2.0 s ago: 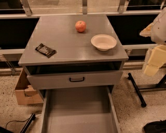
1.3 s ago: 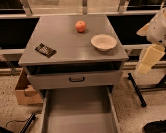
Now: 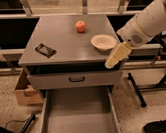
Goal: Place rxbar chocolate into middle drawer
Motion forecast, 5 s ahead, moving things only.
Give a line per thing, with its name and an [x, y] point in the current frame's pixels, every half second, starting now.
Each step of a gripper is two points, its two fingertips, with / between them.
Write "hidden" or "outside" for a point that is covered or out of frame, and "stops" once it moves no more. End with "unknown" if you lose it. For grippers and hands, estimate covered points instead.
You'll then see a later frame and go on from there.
robot gripper with yellow fingers: [108, 66]/[117, 32] [94, 63]/[106, 32] [79, 53]/[93, 28] [67, 47]/[82, 24] [55, 48]/[71, 25] [50, 50]/[65, 28] [46, 51]/[60, 29] [40, 52]/[55, 31] [37, 53]/[52, 33] [39, 55]/[53, 35] [40, 55]/[53, 37]

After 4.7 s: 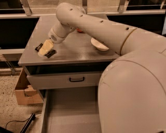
black rxbar chocolate bar: [46, 51] [46, 51] [46, 51] [46, 50] [47, 50] [47, 49] [52, 45] [61, 47] [74, 62] [86, 78] [92, 90]
robot gripper with yellow fingers: [40, 55]/[53, 36] [39, 56]/[52, 37] [40, 55]/[50, 41] [42, 54]/[48, 46] [43, 52]/[46, 48] [44, 52]/[46, 48] [49, 48]/[51, 44] [58, 49]/[60, 45] [71, 65]/[73, 61] [83, 81]/[86, 76] [89, 93]/[92, 88]

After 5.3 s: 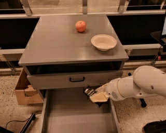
black rxbar chocolate bar: [95, 96] [89, 106] [85, 117] [86, 123] [86, 127] [86, 127] [87, 128] stops
robot gripper with yellow fingers: [91, 99]/[94, 94] [86, 109]/[88, 104] [83, 120]/[86, 115] [84, 126]/[86, 121] [84, 130]/[86, 125] [83, 130]/[86, 125] [83, 130]/[86, 124] [82, 132]/[91, 116] [83, 132]/[91, 112] [87, 132]/[94, 107] [95, 132]/[102, 101]

